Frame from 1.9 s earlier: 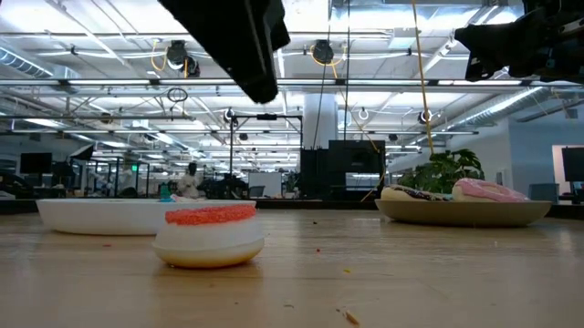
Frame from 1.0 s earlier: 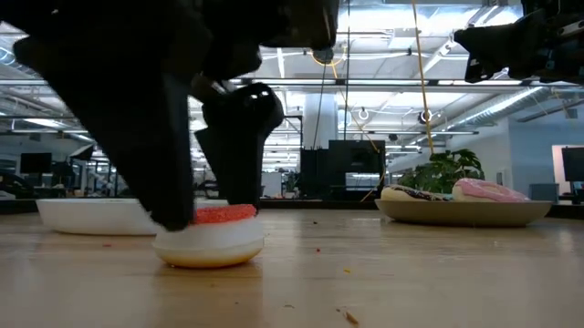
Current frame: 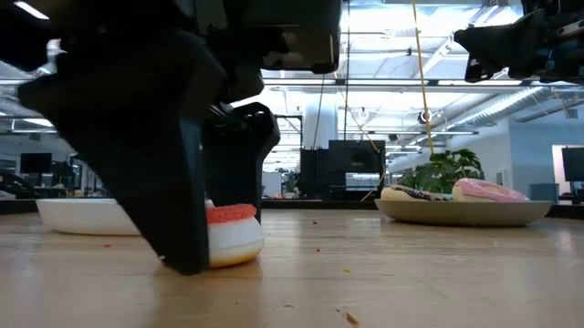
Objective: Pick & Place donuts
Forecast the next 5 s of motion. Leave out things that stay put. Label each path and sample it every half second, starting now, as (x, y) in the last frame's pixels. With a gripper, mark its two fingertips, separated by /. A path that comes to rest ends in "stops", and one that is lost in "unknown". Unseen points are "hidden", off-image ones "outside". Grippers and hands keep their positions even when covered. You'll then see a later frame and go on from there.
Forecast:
white donut with red topping: (210, 236) (172, 210) (207, 6) (193, 60) (207, 121) (230, 169) (217, 205) (210, 206) (205, 208) stops
robot's left gripper: (242, 255)/(176, 280) (207, 225)/(176, 225) (229, 24)/(219, 5) (203, 58)/(197, 52) (222, 135)/(217, 131) (246, 182)/(242, 182) (227, 218)/(220, 221) (224, 216)/(210, 223) (237, 168)/(219, 171) (192, 14)/(191, 14) (170, 38)/(169, 38)

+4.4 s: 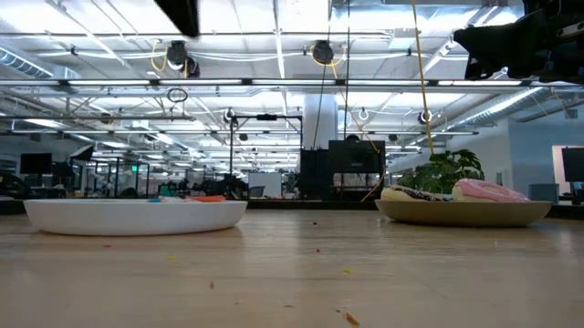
robot's left gripper: (197, 48)/(192, 46) (177, 20)/(177, 20) (141, 54)/(141, 54) (132, 48)/(132, 48) (139, 81)/(139, 81) (144, 83)/(143, 83) (145, 79)/(144, 79) stops
robot's right gripper: (466, 59)/(466, 59) (459, 58)/(459, 58) (452, 67)/(452, 67) (465, 51)/(465, 51) (473, 57)/(473, 57) stops

